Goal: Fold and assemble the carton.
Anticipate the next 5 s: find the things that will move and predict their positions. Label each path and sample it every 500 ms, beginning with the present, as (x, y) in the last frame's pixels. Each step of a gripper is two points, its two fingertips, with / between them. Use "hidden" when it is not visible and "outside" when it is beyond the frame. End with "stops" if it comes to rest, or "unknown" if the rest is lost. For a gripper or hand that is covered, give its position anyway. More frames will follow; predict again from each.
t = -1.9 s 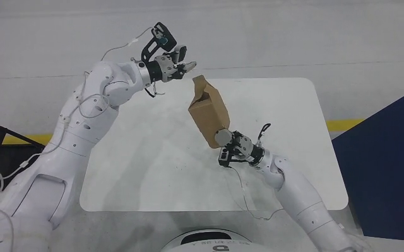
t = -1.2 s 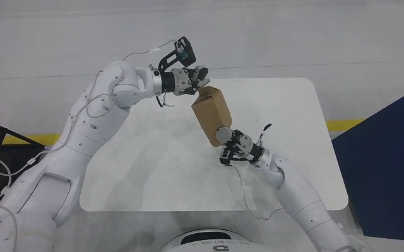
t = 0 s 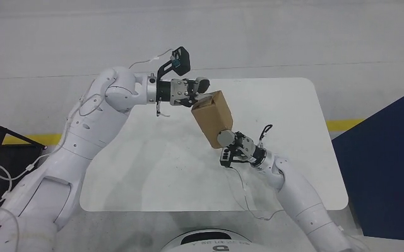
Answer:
robot's left gripper: (208, 83)/(212, 107) (204, 77)/(208, 107) (175, 51)/(184, 76) (198, 66)/(204, 96) (181, 45)/(192, 80) (196, 53)/(209, 91) (200, 65)/(211, 102) (208, 75)/(214, 112) (211, 92)/(214, 112) (207, 85)/(208, 108) (199, 63)/(200, 77)
robot's right gripper: (219, 131)/(219, 131) (215, 134)/(215, 134) (215, 136)/(215, 136) (215, 140)/(215, 140) (217, 135)/(217, 135) (214, 134)/(214, 135) (218, 134)/(218, 135) (221, 134)/(221, 134) stops

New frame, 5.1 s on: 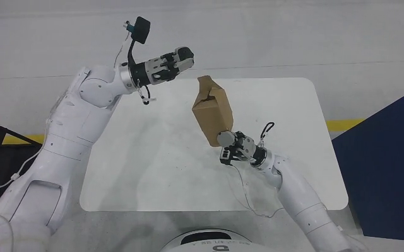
brown cardboard carton: (213, 113) (212, 115) (210, 118) (210, 120) (211, 121) (211, 123) (211, 124) (209, 125) (206, 129) (206, 131) (210, 130)
robot's left gripper: (193, 55)/(196, 68) (209, 69)/(213, 83) (206, 79)/(208, 95) (204, 81)/(206, 105) (201, 80)/(205, 107) (203, 83)/(207, 112) (204, 82)/(208, 111) (191, 71)/(193, 101) (195, 77)/(196, 109) (197, 78)/(199, 117) (202, 80)/(203, 123)
robot's right gripper: (219, 132)/(219, 132) (217, 133)/(217, 134) (216, 134)/(216, 134) (216, 135)/(216, 136) (216, 137)/(216, 137) (216, 138)/(216, 138) (217, 140)/(217, 141) (216, 145)/(216, 145) (211, 147)/(211, 147) (212, 153)/(212, 153) (215, 150)/(215, 151)

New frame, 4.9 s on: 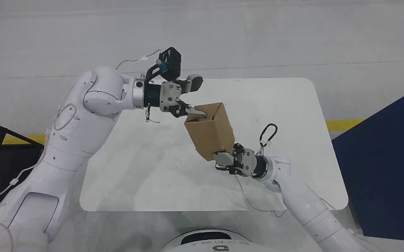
brown cardboard carton: (210, 130) (210, 129) (210, 128) (209, 128) (207, 129) (207, 130) (217, 134) (221, 136) (221, 136) (217, 135) (205, 134)
robot's left gripper: (201, 80)/(203, 123) (201, 77)/(202, 120) (200, 73)/(201, 118) (187, 59)/(190, 108) (149, 51)/(158, 89) (129, 47)/(143, 81) stops
robot's right gripper: (215, 150)/(215, 151) (217, 149)/(217, 150) (213, 149)/(213, 150) (215, 148)/(215, 148) (207, 143)/(207, 143) (219, 131)/(219, 131) (222, 130)/(228, 134) (237, 119)/(249, 139) (230, 137)/(241, 166) (219, 133)/(224, 148) (204, 145)/(204, 145)

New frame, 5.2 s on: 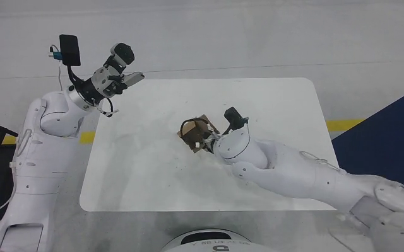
brown cardboard carton: (198, 134) (199, 135) (207, 118) (215, 100) (215, 100) (215, 100) (215, 100) (216, 99) (218, 98) (218, 98) (213, 99)
robot's right gripper: (204, 140)/(205, 140) (208, 143)/(208, 143) (214, 129)/(215, 130) (207, 108)/(236, 131) (217, 98)/(248, 114) (205, 112)/(240, 113) (200, 114)/(229, 111) (216, 111)/(217, 111) (223, 117)/(224, 117) (207, 115)/(237, 116) (208, 108)/(238, 111)

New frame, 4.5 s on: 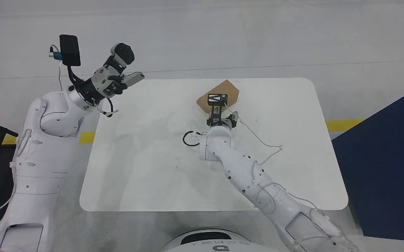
brown cardboard carton: (218, 98) (213, 99) (209, 101) (205, 102) (206, 117) (209, 134) (210, 135) (217, 132) (214, 132) (212, 143) (207, 149)
robot's left gripper: (129, 47)/(143, 81) (129, 47)/(143, 81) (129, 47)/(143, 81) (129, 47)/(143, 81) (129, 47)/(143, 81) (129, 47)/(143, 81) (131, 50)/(145, 84) (137, 65)/(153, 97) (144, 68)/(158, 100) (163, 85)/(174, 120) (191, 94)/(198, 131)
robot's right gripper: (207, 115)/(237, 116) (208, 108)/(238, 111) (224, 107)/(226, 107) (212, 113)/(213, 113) (214, 133)/(214, 133) (216, 146)/(216, 146) (218, 142)/(219, 142) (229, 137)/(229, 137) (216, 149)/(217, 149) (222, 159)/(222, 159) (216, 162)/(216, 162)

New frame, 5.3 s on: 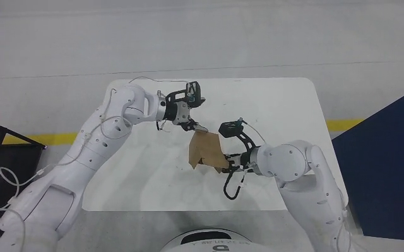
brown cardboard carton: (207, 151) (209, 149) (213, 149) (216, 139) (217, 130) (217, 130) (217, 130) (217, 130) (218, 130) (219, 130) (213, 129)
robot's left gripper: (203, 100)/(205, 137) (203, 105)/(204, 140) (169, 78)/(180, 110) (156, 78)/(170, 109) (145, 77)/(162, 108) (145, 77)/(162, 108) (145, 77)/(162, 108) (151, 89)/(165, 121) (162, 88)/(174, 121) (175, 96)/(184, 129) (182, 112)/(195, 138)
robot's right gripper: (217, 164)/(217, 164) (219, 155)/(220, 155) (223, 153)/(224, 153) (217, 142)/(230, 144) (218, 132)/(244, 135) (240, 126)/(264, 136) (232, 129)/(263, 137) (218, 132)/(251, 137) (221, 135)/(232, 137) (224, 135)/(225, 136) (205, 130)/(225, 134)

